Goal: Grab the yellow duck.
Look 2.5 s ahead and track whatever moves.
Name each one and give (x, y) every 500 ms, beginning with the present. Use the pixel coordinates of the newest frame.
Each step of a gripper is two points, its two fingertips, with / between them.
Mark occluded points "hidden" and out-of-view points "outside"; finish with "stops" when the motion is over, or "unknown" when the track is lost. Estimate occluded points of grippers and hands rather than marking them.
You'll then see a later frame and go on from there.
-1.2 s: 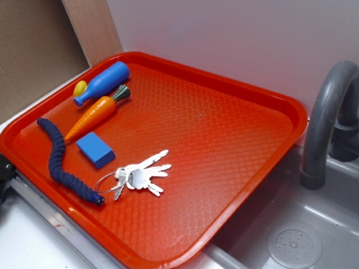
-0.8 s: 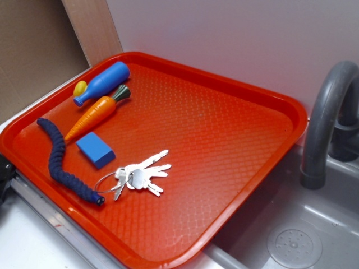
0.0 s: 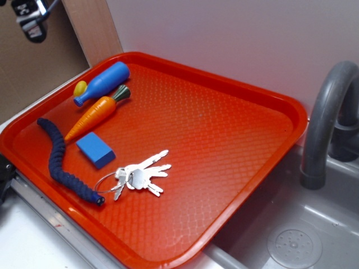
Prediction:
blue plastic bottle: (104, 82) (104, 82) (104, 82) (104, 82) (107, 83) (113, 84)
robot's right gripper: (31, 17)/(30, 32) (34, 22)/(28, 37) (50, 27)/(36, 47) (66, 50)/(43, 68) (80, 78)/(56, 96) (79, 89)/(60, 102)

